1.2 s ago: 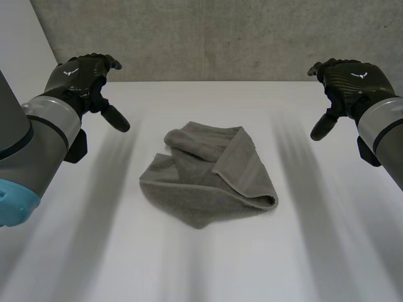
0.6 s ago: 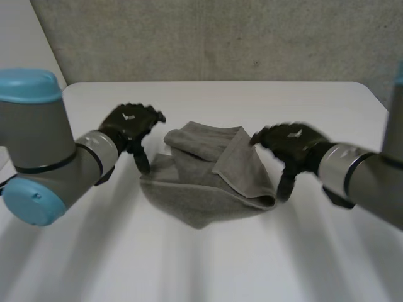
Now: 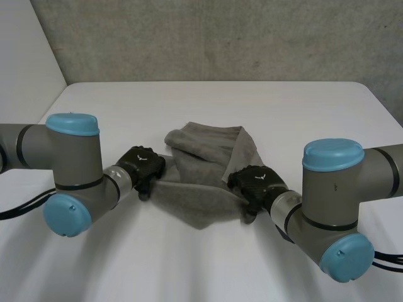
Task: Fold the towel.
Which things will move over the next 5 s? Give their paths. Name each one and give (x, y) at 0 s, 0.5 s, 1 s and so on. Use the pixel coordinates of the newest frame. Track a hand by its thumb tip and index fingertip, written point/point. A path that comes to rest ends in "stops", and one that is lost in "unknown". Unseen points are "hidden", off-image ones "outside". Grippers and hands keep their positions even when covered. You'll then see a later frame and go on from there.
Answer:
gray towel: (207, 176) (205, 171) (198, 55) (214, 104) (225, 157) (224, 158) (222, 159) (222, 160) (220, 160) (214, 164) (223, 171)
left hand: (144, 199)/(163, 169) (148, 197)/(165, 172) (115, 42)/(124, 29) (128, 123)/(140, 103) (133, 193)/(145, 170) (118, 190)/(128, 166) (113, 191)/(123, 167) (113, 191)/(122, 168) (107, 187)/(117, 162) (103, 192)/(116, 168) (125, 212)/(139, 191)
right hand: (247, 221)/(230, 186) (249, 196)/(234, 167) outside (280, 194)/(261, 164) (288, 193)/(269, 164) (301, 196)/(283, 168) (306, 195)/(290, 169) (305, 177)/(291, 153) (315, 165)/(299, 140) (338, 178)/(323, 164) (359, 178)/(350, 171)

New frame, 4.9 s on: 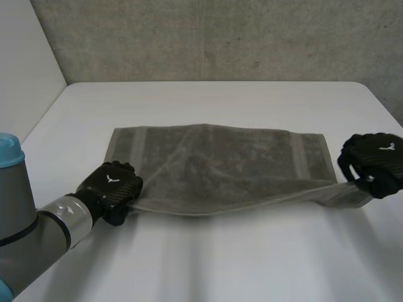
gray towel: (224, 170) (219, 175) (229, 171) (233, 162) (231, 162) (228, 165) (228, 165) (239, 166) (253, 167) (215, 171) (217, 171)
left hand: (124, 217)/(137, 196) (129, 192)/(144, 173) (148, 160)/(160, 141) (155, 141)/(166, 122) (154, 144)/(169, 115) (146, 152)/(164, 107) (141, 177)/(146, 125) (139, 183)/(142, 129) (138, 184)/(140, 130) (136, 182)/(138, 127) (152, 179)/(156, 123)
right hand: (357, 184)/(347, 176) (369, 155)/(360, 149) (325, 137)/(317, 131) (314, 125)/(307, 115) (318, 117)/(308, 91) (330, 125)/(315, 79) (341, 177)/(325, 140) (362, 156)/(349, 128) (386, 118)/(377, 99) (171, 171)/(149, 150) (281, 197)/(254, 147)

